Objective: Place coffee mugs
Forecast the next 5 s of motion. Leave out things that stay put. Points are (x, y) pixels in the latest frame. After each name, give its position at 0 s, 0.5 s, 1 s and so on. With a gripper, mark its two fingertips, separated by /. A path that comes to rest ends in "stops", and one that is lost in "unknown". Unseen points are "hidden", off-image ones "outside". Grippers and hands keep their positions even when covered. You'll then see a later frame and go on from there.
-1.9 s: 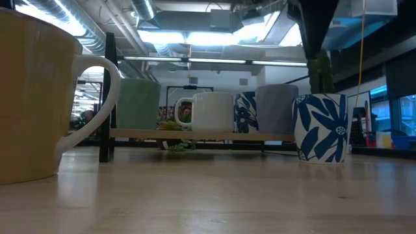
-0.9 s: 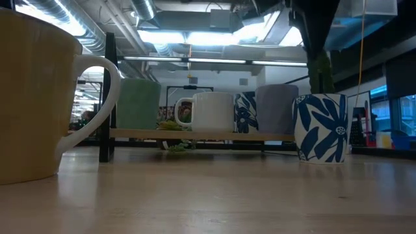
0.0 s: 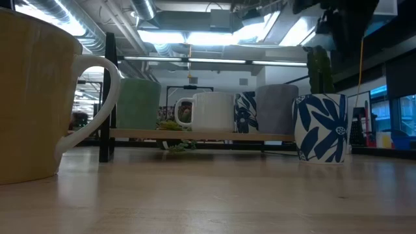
blue and white floral cup: (320, 128) (322, 125) (324, 122) (298, 98) (243, 58) (241, 72) (238, 87) (238, 91) (236, 92) (232, 99) (232, 101)
robot's right gripper: (351, 50)/(342, 59) (316, 97)/(308, 99) (324, 117)/(323, 117) (301, 72)/(300, 72) (241, 40)/(241, 40) (236, 70)/(236, 70) (234, 76)/(234, 76) (234, 78)/(234, 79) (232, 78)/(232, 78) (228, 86)/(228, 87) (227, 88)/(227, 88)

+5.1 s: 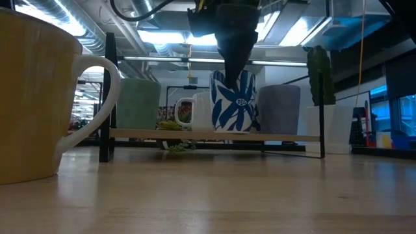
yellow mug with white handle: (38, 96) (38, 96) (38, 96) (38, 96) (38, 96) (38, 96) (41, 95) (44, 93) (79, 94) (130, 72) (158, 66)
robot's right gripper: (227, 88)/(227, 89) (225, 88)/(226, 88) (221, 76)/(222, 77) outside outside (43, 32)/(39, 28) (76, 57)/(65, 49) (90, 67)/(79, 59) (93, 69)/(92, 69) (176, 26)/(176, 26) (175, 44)/(175, 44)

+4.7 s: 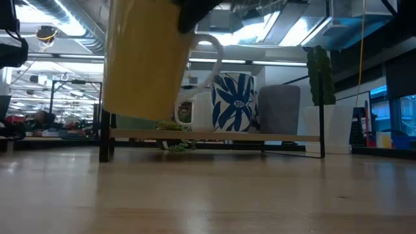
yellow mug with white handle: (154, 57) (160, 72) (165, 85) (166, 87) (163, 89) (159, 90) stops
robot's left gripper: outside outside outside outside outside outside outside outside (86, 12)/(83, 2) (78, 56)/(75, 46) (73, 64)/(68, 55)
robot's right gripper: (179, 31)/(179, 31) (183, 56)/(183, 56) (180, 63)/(180, 63) (180, 66)/(179, 65) (174, 66)/(168, 64) (175, 32)/(171, 31) outside outside (327, 35)/(327, 37) (322, 68)/(322, 69) (322, 71)/(321, 71)

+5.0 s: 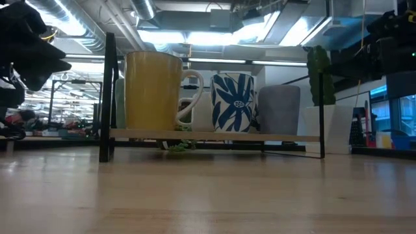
robot's left gripper: (73, 64)/(68, 55) (59, 65)/(51, 55) stops

